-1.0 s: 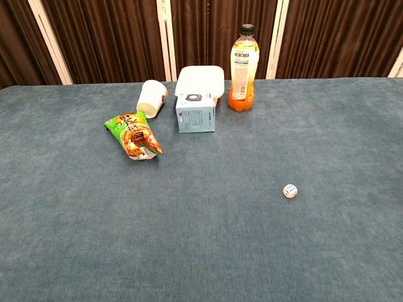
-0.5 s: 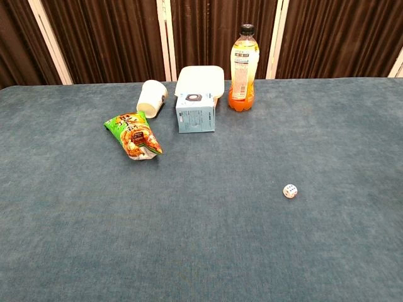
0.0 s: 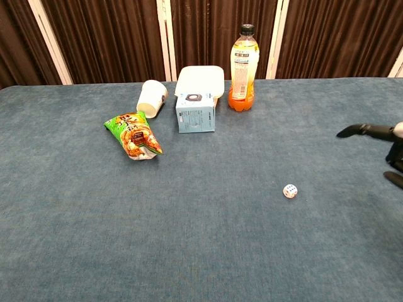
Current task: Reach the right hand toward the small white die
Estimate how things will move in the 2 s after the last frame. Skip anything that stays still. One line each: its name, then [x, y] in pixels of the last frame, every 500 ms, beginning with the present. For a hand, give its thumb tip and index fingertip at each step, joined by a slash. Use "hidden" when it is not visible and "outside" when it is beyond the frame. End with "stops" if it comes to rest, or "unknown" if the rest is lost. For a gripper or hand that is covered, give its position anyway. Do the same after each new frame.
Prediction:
five-fingered robot hand: [385, 174]/[338, 135] [362, 205]/[317, 175] [341, 215]/[298, 187] [339, 215]/[298, 189] [344, 218]/[304, 194]

